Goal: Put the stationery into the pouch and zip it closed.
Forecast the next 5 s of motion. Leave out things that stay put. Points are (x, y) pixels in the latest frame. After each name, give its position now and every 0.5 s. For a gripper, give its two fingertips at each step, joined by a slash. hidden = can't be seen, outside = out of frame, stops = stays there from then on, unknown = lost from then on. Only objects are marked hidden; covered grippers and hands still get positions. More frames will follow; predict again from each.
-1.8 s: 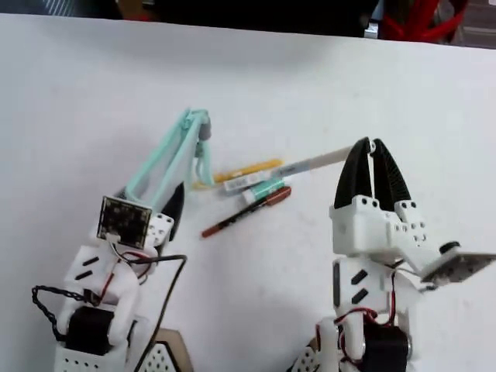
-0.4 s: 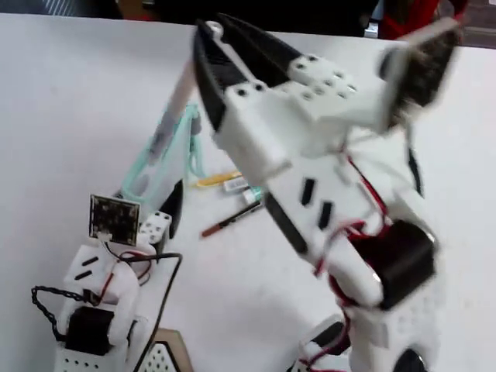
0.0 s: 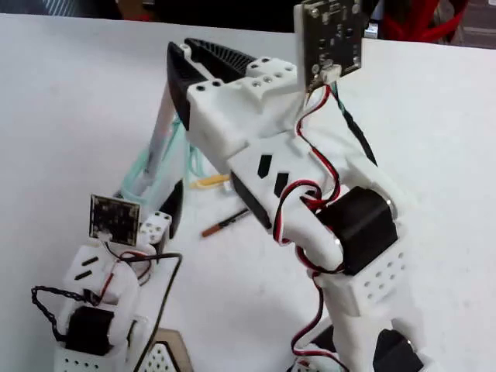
mesh pouch with teal zipper: (160, 170) (160, 170) (160, 170) (159, 172) (152, 169) (147, 167) stops
white pen: (164, 120) (157, 143) hidden hidden hidden hidden hidden hidden hidden hidden hidden
left gripper: (140, 174)/(183, 179) (140, 174)/(183, 179) (140, 174)/(183, 179) (140, 175)/(182, 181) (129, 170)/(172, 173) (122, 167)/(165, 168) stops
right gripper: (171, 42)/(186, 39) (159, 74)/(174, 71) (135, 145)/(150, 137) (131, 163)/(157, 147) (191, 123)/(229, 108) (265, 118)/(305, 112) (288, 154)/(322, 153) (287, 173)/(315, 174) (282, 177)/(307, 179) (277, 181)/(299, 184) (277, 179)/(297, 187)

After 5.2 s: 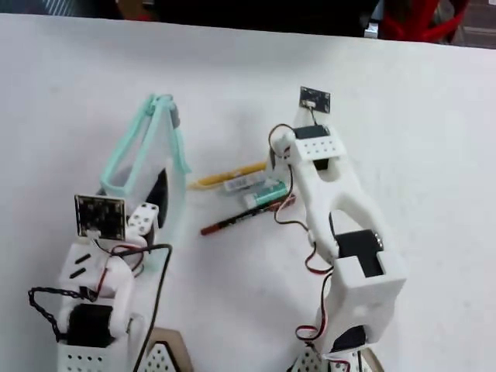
green and white glue stick: (270, 193) (267, 199) (268, 205) (273, 203) (280, 195) (289, 184) (290, 189) (291, 194) (295, 195) (295, 195) (295, 184)
brown and black marker: (249, 215) (250, 218) (255, 236) (259, 246) stops
right gripper: (277, 179)/(297, 188) (272, 187)/(291, 195) (275, 191)/(294, 199) (285, 186)/(304, 193) (295, 176)/(312, 185) (305, 167)/(320, 178) (297, 174)/(314, 185) (289, 181)/(308, 192) (295, 183)/(312, 192) (295, 183)/(312, 191) (293, 173)/(310, 180)

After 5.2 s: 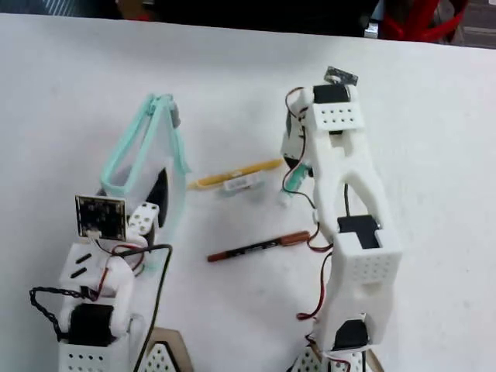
green and white glue stick: (297, 178) (295, 164) (304, 151) (312, 129) (333, 102) (352, 103) (353, 141) (271, 141) (191, 128) (116, 114) (144, 89)
right gripper: (294, 167)/(312, 174) (295, 153)/(314, 159) (302, 138)/(322, 144) (312, 115)/(333, 120) (334, 75)/(362, 84) (354, 67)/(386, 79) (357, 110)/(390, 124) (262, 122)/(303, 118) (175, 111)/(214, 101) (97, 97)/(130, 84) (127, 68)/(160, 58)

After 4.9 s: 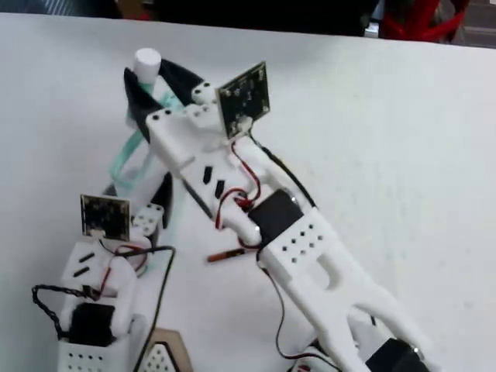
left gripper: (128, 168)/(171, 170) (128, 168)/(171, 170) (126, 168)/(169, 170) (127, 169)/(171, 172) (128, 170)/(173, 173) (129, 170)/(174, 174) (132, 171)/(177, 175) (121, 174)/(163, 178) stops
right gripper: (126, 68)/(160, 59) (129, 67)/(161, 57) (126, 74)/(160, 63) (124, 96)/(162, 78) (123, 117)/(163, 92) (122, 139)/(164, 107) (215, 105)/(274, 75) (274, 112)/(324, 109) (263, 149)/(301, 159) (258, 152)/(291, 165) (253, 155)/(280, 170)

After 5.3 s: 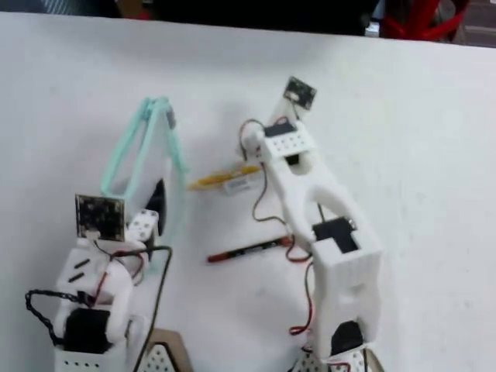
yellow pen: (236, 174) (239, 177) (242, 180) (248, 183) (261, 181) (265, 147) (250, 112) (226, 84) (184, 109) (142, 133) hidden
small eraser with barcode: (244, 183) (247, 185) (249, 188) (251, 191) (253, 199) (257, 202) (258, 202) (258, 202) hidden hidden hidden
left gripper: (121, 174)/(163, 178) (121, 174)/(163, 178) (121, 174)/(163, 178) (121, 174)/(163, 178) (121, 174)/(163, 178) (127, 176)/(174, 184) (130, 181)/(180, 191) (128, 184)/(179, 197) stops
right gripper: (250, 157)/(274, 174) (258, 158)/(277, 172) (266, 158)/(280, 170) (276, 158)/(286, 168) (293, 156)/(300, 164) (292, 122)/(301, 129) (274, 83)/(288, 84) (250, 50)/(270, 44) (194, 74)/(213, 66) (139, 98)/(156, 88) (168, 117)/(188, 110)

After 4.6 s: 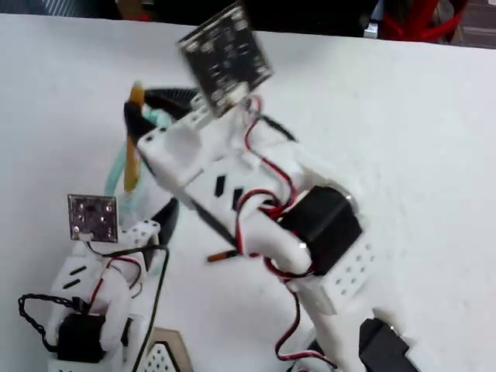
small eraser with barcode: hidden hidden hidden (258, 202) (257, 202) (257, 204) (262, 204) (267, 204) stops
right gripper: (128, 102)/(144, 92) (177, 121)/(199, 114) (227, 140)/(253, 137) (277, 159)/(308, 159) (266, 183)/(289, 191) (255, 196)/(275, 205) (257, 198)/(274, 208) (265, 197)/(281, 208) (266, 196)/(282, 206) (267, 194)/(284, 203) (274, 192)/(291, 202)

